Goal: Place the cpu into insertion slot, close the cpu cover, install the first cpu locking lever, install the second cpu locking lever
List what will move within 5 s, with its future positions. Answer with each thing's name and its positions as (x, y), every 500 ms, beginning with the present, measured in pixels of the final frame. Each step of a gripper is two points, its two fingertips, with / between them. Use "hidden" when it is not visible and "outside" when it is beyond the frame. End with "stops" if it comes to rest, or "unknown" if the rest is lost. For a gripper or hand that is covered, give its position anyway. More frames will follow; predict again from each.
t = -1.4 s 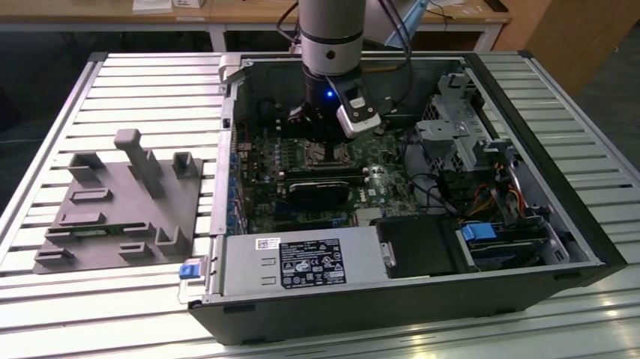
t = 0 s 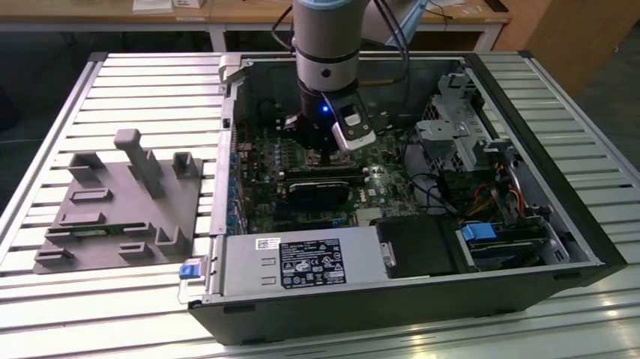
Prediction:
gripper: (327, 162)/(327, 162) (325, 164)/(325, 164) (323, 165)/(323, 165) (321, 164)/(321, 164) (319, 162)/(319, 162) (319, 165)/(319, 165) (317, 165)/(317, 165) stops

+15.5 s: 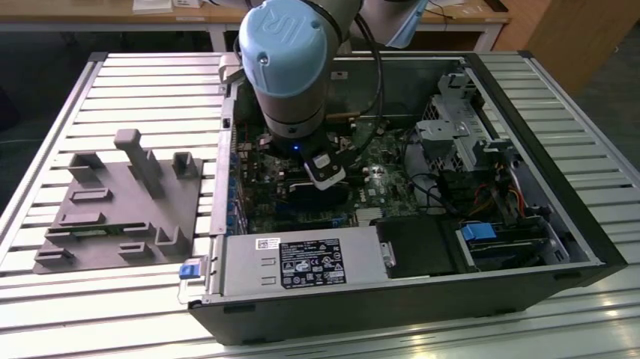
gripper: (304, 162)/(304, 162) (304, 161)/(304, 161) (304, 156)/(304, 156) (304, 151)/(304, 151) (305, 147)/(305, 147) (305, 147)/(305, 147) (305, 146)/(305, 146) (308, 147)/(307, 147) (311, 147)/(311, 147) (314, 148)/(314, 148) (317, 150)/(317, 150)

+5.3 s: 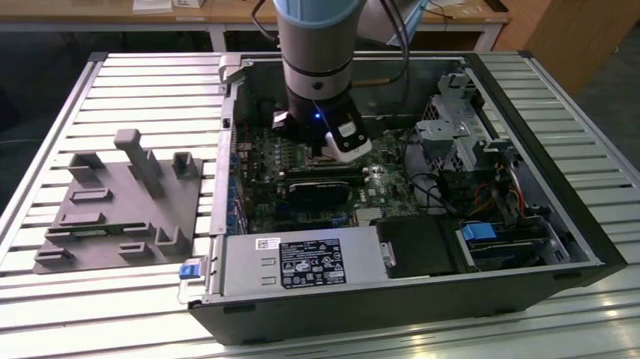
gripper: (318, 151)/(318, 151) (321, 154)/(321, 154) (320, 157)/(320, 157) (319, 160)/(319, 160) (317, 162)/(317, 162) (313, 165)/(313, 165) (311, 166)/(311, 166) (309, 167)/(309, 167) stops

